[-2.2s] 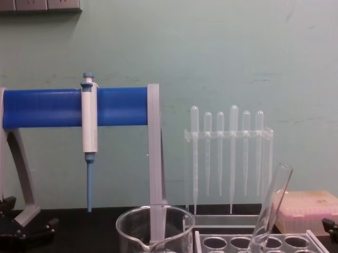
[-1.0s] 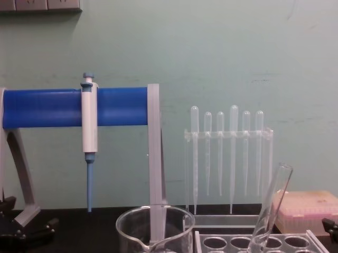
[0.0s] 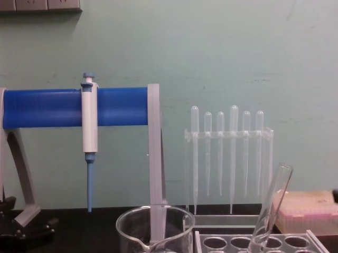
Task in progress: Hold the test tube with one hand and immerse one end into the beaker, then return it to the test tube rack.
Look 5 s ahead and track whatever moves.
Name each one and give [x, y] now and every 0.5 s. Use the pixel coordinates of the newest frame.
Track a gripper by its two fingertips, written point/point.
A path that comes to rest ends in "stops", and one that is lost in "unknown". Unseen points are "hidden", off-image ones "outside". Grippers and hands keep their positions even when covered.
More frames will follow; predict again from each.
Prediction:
glass test tube: [264, 227] [264, 227] [264, 227] [264, 227] [264, 227] [264, 227] [264, 227] [264, 227] [263, 222] [259, 208] [257, 167]
robot's right gripper: [337, 195]/outside outside outside [306, 230]/[327, 207] [271, 213]/[299, 197] [253, 201]/[284, 187] [256, 199]/[282, 188] [264, 196]/[276, 191] [268, 195]/[275, 192] [260, 173]/[266, 169] [254, 125]/[261, 121]

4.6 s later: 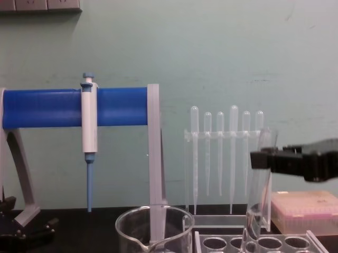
glass test tube: [257, 198] [257, 156] [260, 150] stops
robot's right gripper: [256, 161]/[263, 157] [254, 114]/[261, 111] [257, 107]/[263, 104] stops

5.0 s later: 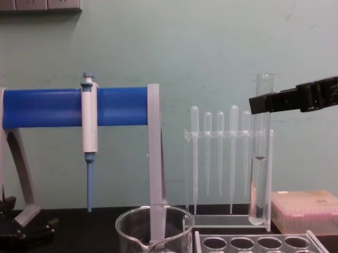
glass test tube: [260, 150] [260, 150] [260, 150] [260, 150] [260, 150] [260, 150] [260, 150] [260, 150] [228, 143] [188, 135] [154, 138]
robot's right gripper: [257, 107]/[263, 104] [257, 107]/[263, 104] [257, 107]/[263, 104] [257, 107]/[263, 104] [257, 107]/[263, 104] [257, 107]/[263, 104] [257, 107]/[263, 104] [257, 107]/[263, 104] [250, 94]/[256, 91] [186, 63]/[194, 61] [147, 93]/[156, 90]

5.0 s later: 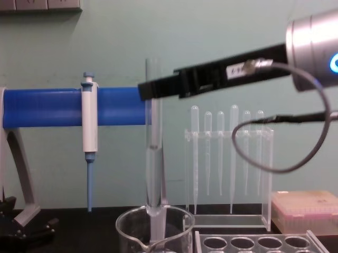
glass test tube: [154, 138] [156, 188] [157, 215] [160, 226] stops
robot's right gripper: [147, 93]/[156, 90] [148, 147]/[157, 143] [149, 177]/[157, 172] [153, 192]/[161, 186] stops

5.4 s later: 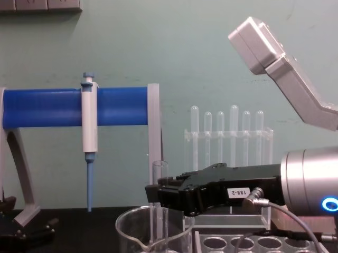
glass test tube: [160, 227] [160, 227] [160, 227] [160, 227] [160, 227] [160, 227] [160, 227] [163, 190] [167, 152] [221, 137] [261, 167]
robot's right gripper: [153, 193]/[161, 187] [153, 193]/[161, 187] [153, 193]/[161, 187] [153, 193]/[161, 187] [153, 193]/[161, 187] [153, 193]/[161, 187] [153, 193]/[161, 187] [152, 184]/[160, 178] [160, 118]/[168, 114] [219, 87]/[226, 83] [267, 125]/[273, 121]

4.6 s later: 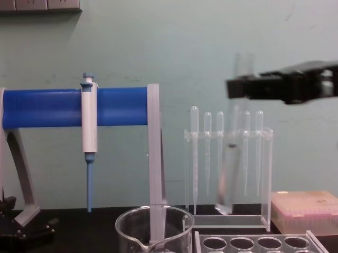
glass test tube: [234, 135] [267, 176] [262, 187] [261, 199] [257, 216] [253, 227] [256, 229] [258, 231] stops
robot's right gripper: [232, 91]/[239, 87] [267, 134]/[273, 129] [262, 146]/[268, 141] [260, 159]/[267, 154] [253, 180]/[260, 174] [250, 196]/[256, 190] [245, 200]/[258, 187] [247, 154]/[277, 141] [302, 139]/outside [313, 182]/outside [314, 181]/outside

